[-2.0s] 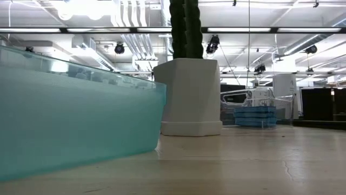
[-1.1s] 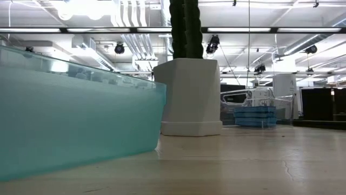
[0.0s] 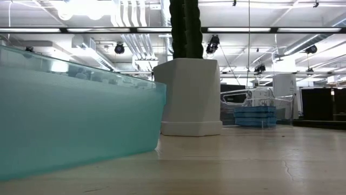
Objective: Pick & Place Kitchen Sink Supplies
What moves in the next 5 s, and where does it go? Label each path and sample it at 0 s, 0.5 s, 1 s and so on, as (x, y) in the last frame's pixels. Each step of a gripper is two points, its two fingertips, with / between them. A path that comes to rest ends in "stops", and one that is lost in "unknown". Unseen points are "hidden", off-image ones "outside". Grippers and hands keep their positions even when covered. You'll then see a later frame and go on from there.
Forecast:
translucent teal plastic bin: (75, 113) (75, 113) (75, 113) (75, 113) (75, 113) (75, 113) (75, 113) (75, 113) (75, 113) (75, 113) (72, 105)
robot's left gripper: outside outside outside outside outside outside (74, 51)/(74, 50) (66, 61)/(67, 60) (75, 49)/(76, 47) (74, 84)/(75, 83) (71, 103)/(72, 101)

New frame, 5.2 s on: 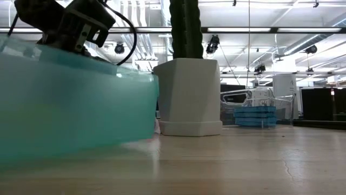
translucent teal plastic bin: (71, 102) (69, 114) stops
robot's left gripper: (70, 104)/(72, 99) (70, 94)/(77, 82) (92, 29)/(96, 14) (123, 62)/(122, 53) (93, 95)/(93, 92) (88, 105)/(90, 99) (91, 107)/(94, 99) (88, 90)/(96, 81) (90, 89)/(101, 84) (82, 88)/(94, 83) (80, 106)/(90, 101)

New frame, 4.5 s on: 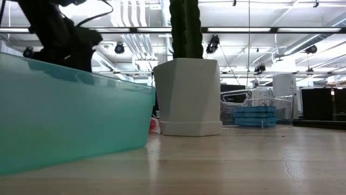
green dish brush: hidden hidden hidden hidden hidden hidden hidden hidden (82, 49) (50, 39) hidden
robot's left gripper: (82, 88)/(94, 83) (80, 106)/(90, 101) (81, 114)/(91, 110) (85, 116)/(95, 113) (86, 122)/(93, 119) (88, 123)/(90, 121) (92, 113)/(93, 113) (92, 81)/(93, 80) (60, 43)/(59, 41) outside outside

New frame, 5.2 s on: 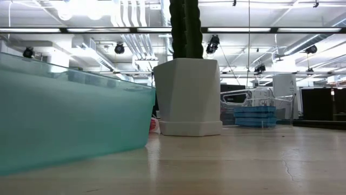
robot's left gripper: outside outside outside outside outside (83, 37)/(79, 15) (125, 69)/(129, 56) (141, 67)/(141, 56) (130, 102)/(128, 95) (128, 113)/(125, 109) (126, 116)/(125, 115)

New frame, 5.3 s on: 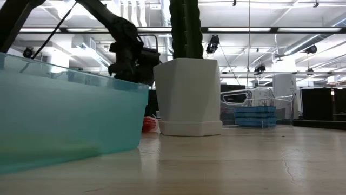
blue dish brush: hidden hidden (114, 62) (104, 23) (96, 9) hidden (75, 24) (67, 43) (59, 63) (55, 90) (59, 128)
robot's left gripper: (127, 111)/(127, 111) (130, 87)/(130, 87) (118, 59)/(118, 59) (105, 24)/(105, 24) outside outside outside outside outside outside outside

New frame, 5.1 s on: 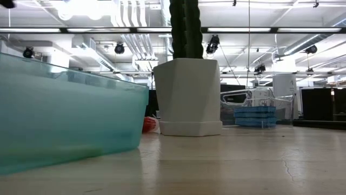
robot's left gripper: outside outside (119, 4)/outside (141, 32)/(148, 20) (153, 53)/(162, 43) (152, 69)/(163, 61) (151, 84)/(164, 78) (140, 99)/(153, 96) (134, 111)/(148, 109) (135, 113)/(148, 111) (143, 105)/(154, 103)

